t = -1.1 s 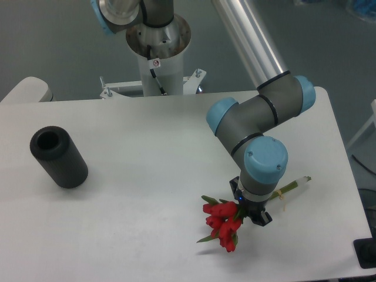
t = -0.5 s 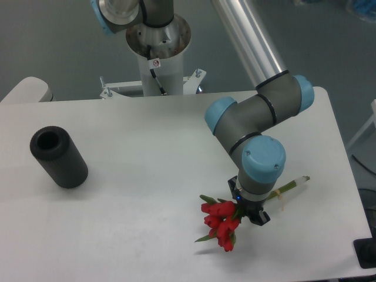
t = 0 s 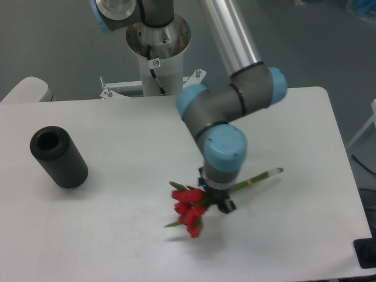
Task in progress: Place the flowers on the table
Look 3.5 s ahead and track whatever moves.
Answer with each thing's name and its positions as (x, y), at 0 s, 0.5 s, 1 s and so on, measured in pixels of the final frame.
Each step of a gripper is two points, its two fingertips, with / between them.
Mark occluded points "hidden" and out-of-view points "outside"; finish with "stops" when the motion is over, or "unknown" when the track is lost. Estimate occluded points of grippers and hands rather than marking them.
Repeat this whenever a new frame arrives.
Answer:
bouquet of red tulips: (215, 198) (169, 190) (147, 189) (149, 195) stops
gripper: (216, 200)/(215, 199) (164, 191)/(163, 189) (150, 193)/(147, 187) (156, 203)/(142, 176) (180, 207)/(165, 179) (212, 217)/(195, 189) (234, 225)/(216, 197) (253, 225)/(236, 196)

